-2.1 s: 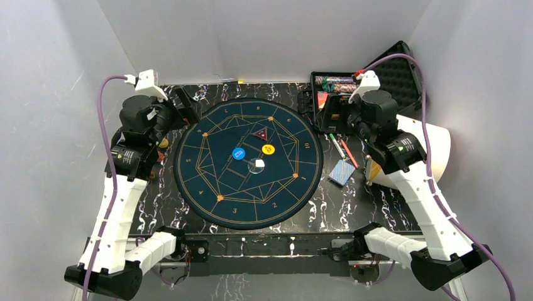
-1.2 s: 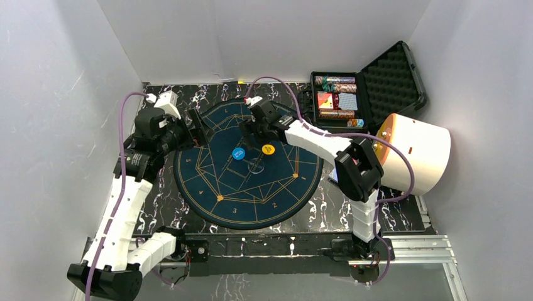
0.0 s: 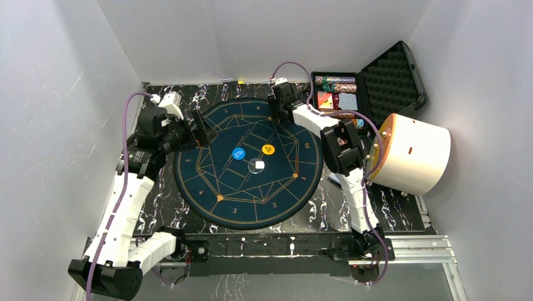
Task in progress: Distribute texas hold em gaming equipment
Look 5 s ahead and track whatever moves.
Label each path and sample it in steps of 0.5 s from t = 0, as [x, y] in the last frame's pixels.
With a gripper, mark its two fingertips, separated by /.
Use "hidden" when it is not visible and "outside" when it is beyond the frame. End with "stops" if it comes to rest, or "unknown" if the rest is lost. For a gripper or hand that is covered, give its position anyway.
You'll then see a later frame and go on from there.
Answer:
clear round dealer button: [257, 165] [257, 165] [257, 165] [257, 165] [257, 167] [259, 176] [261, 186] [262, 194] stops
blue small blind button: [238, 154] [238, 154] [238, 154] [238, 154] [238, 154] [238, 154] [238, 154] [238, 154] [227, 157] [207, 163] [206, 166]
left gripper: [203, 148]/[213, 138] [206, 146]/[216, 137] [210, 152]/[224, 144] [210, 153]/[225, 145] [208, 154]/[223, 147] [215, 153]/[232, 148] [223, 152]/[242, 150] [229, 151]/[248, 151] [220, 154]/[236, 155] [199, 161]/[215, 160] [198, 153]/[214, 151]
right gripper: [273, 121]/[285, 117] [259, 112]/[274, 112] [264, 158]/[273, 153] [249, 170]/[265, 164] [250, 172]/[265, 166] [256, 173]/[271, 168] [263, 173]/[278, 169] [271, 176]/[285, 172] [275, 178]/[289, 174] [269, 174]/[283, 170] [265, 165]/[280, 160]

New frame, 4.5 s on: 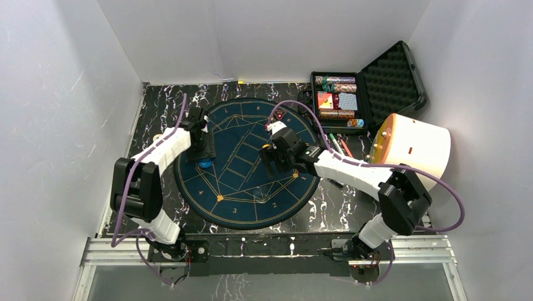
yellow big blind button: [268, 150] [268, 150] [268, 150] [278, 147] [289, 144] [289, 146] hidden hidden hidden hidden hidden
left gripper: [197, 161]/[213, 160] [198, 152]/[214, 150] [198, 144]/[214, 140] [201, 146]/[217, 142] [204, 149]/[220, 144] [202, 151]/[218, 148] [177, 151]/[192, 145] [157, 143]/[173, 135] [154, 138]/[170, 129] [155, 141]/[171, 132] [155, 144]/[170, 136]
right gripper: [269, 174]/[283, 170] [265, 164]/[280, 160] [260, 155]/[276, 149] [271, 151]/[286, 146] [283, 148]/[296, 143] [281, 149]/[297, 144] [267, 163]/[283, 157] [259, 176]/[273, 169] [258, 181]/[273, 173] stops

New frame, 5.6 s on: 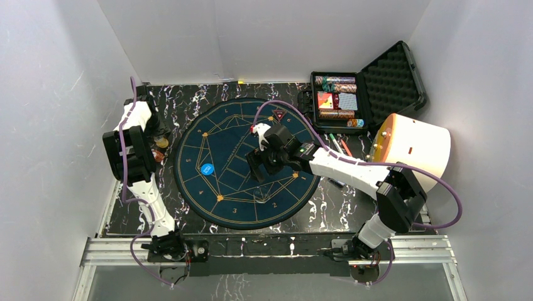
yellow poker chip stack: [160, 140] [160, 139] [168, 142] [186, 158] [189, 163] stops
left gripper: [155, 143]/[168, 136] [155, 141]/[167, 135] [162, 143]/[175, 137] [179, 159]/[194, 154] [179, 155]/[194, 149] [174, 146]/[191, 139] [158, 140]/[175, 131] [155, 142]/[171, 135] [155, 144]/[169, 137] [155, 144]/[168, 137] [159, 138]/[172, 132]

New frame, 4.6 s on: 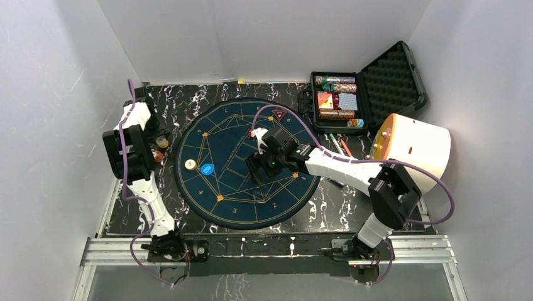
yellow poker chip stack: [162, 141] [167, 134] [214, 134] [271, 144] [296, 151] [300, 151] stops
left gripper: [155, 144]/[168, 137] [160, 136]/[174, 130] [208, 133]/[222, 131] [264, 141]/[279, 143] [289, 147]/[303, 150] [292, 146]/[308, 150] [273, 136]/[292, 139] [196, 118]/[214, 113] [158, 140]/[176, 132] [156, 143]/[173, 136] [156, 145]/[169, 138]
right gripper: [259, 185]/[274, 176] [262, 182]/[277, 174] [283, 167]/[298, 164] [310, 160]/[325, 161] [320, 164]/[335, 165] [321, 164]/[336, 165] [318, 163]/[333, 164] [305, 160]/[320, 161] [293, 164]/[309, 163] stops

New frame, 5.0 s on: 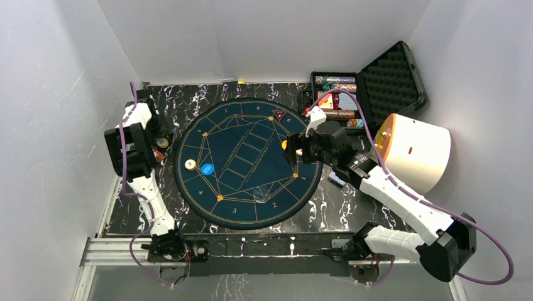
yellow poker chip stack: [162, 143] [168, 137] [213, 157] [254, 210] [255, 215] stops
left gripper: [156, 145]/[169, 138] [162, 139]/[175, 133] [207, 156]/[221, 155] [247, 208]/[262, 210] [247, 212]/[263, 214] [240, 196]/[262, 199] [162, 147]/[179, 139] [148, 150]/[164, 141] [147, 155]/[162, 146] [148, 157]/[161, 150] [151, 151]/[164, 145]
right gripper: [291, 165]/[306, 163] [291, 165]/[307, 163] [295, 165]/[311, 163] [303, 166]/[318, 165] [304, 166]/[320, 166] [302, 167]/[318, 166] [294, 172]/[311, 169] [291, 174]/[308, 170] stops

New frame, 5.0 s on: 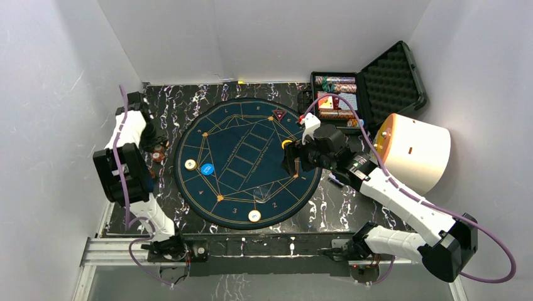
red poker chip stack: [158, 148] [191, 173] [196, 175] stops
red poker chip stack: [157, 156] hidden hidden hidden [157, 156] [157, 156] [157, 156] [157, 156] [157, 156] [159, 151] [206, 142]
left gripper: [152, 150]/[164, 144] [184, 175]/[198, 169] [188, 176]/[202, 170] [176, 167]/[191, 160] [164, 156]/[180, 148] [151, 154]/[167, 146] [150, 158]/[165, 149] [151, 158]/[163, 151] [151, 158]/[163, 151] [153, 153]/[165, 146] [199, 142]/[213, 137]

